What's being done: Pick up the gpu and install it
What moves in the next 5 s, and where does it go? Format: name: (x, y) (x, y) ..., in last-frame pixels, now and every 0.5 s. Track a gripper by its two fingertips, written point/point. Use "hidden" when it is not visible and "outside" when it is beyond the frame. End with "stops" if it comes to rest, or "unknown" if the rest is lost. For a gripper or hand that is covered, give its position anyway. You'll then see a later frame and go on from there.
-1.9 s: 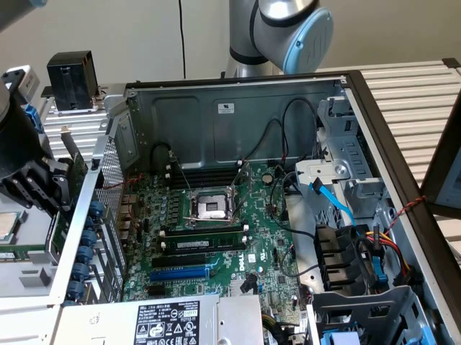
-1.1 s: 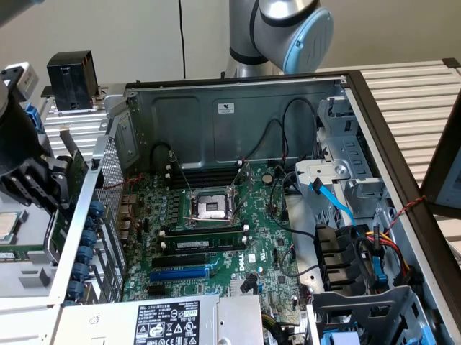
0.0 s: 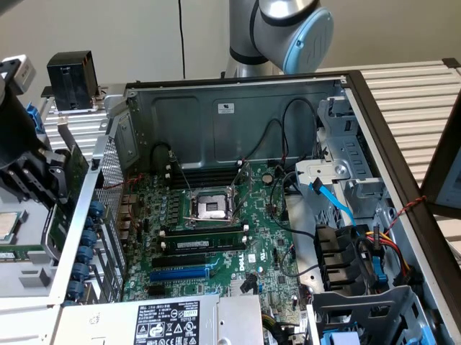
black two-finger gripper: (53, 211)/(64, 208) (52, 208)/(63, 205) (51, 205)/(62, 202) (50, 202)/(61, 200) (49, 199)/(61, 197) (49, 199)/(60, 196) (51, 201)/(60, 199) (52, 203)/(60, 201) stops

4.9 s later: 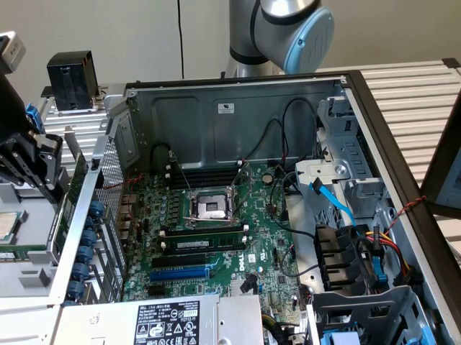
black two-finger gripper: (53, 203)/(58, 202) (50, 204)/(60, 202) (47, 204)/(63, 201) (45, 205)/(66, 202) (48, 209)/(69, 205) (50, 212)/(71, 208) (53, 215)/(73, 211) (54, 217)/(73, 212) (55, 218)/(73, 214) stops

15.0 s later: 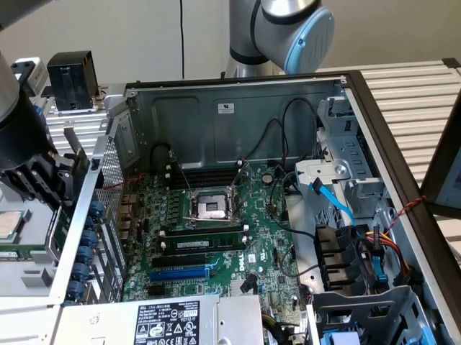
green graphics card: (68, 202) (67, 200) (66, 198) (65, 196) (65, 194) (64, 193) (64, 193) (64, 193) (63, 193) (66, 196) (69, 202)
black two-finger gripper: (58, 213)/(68, 211) (56, 210)/(67, 208) (55, 206)/(66, 204) (54, 202)/(65, 201) (53, 199)/(64, 198) (52, 196)/(63, 195) stops

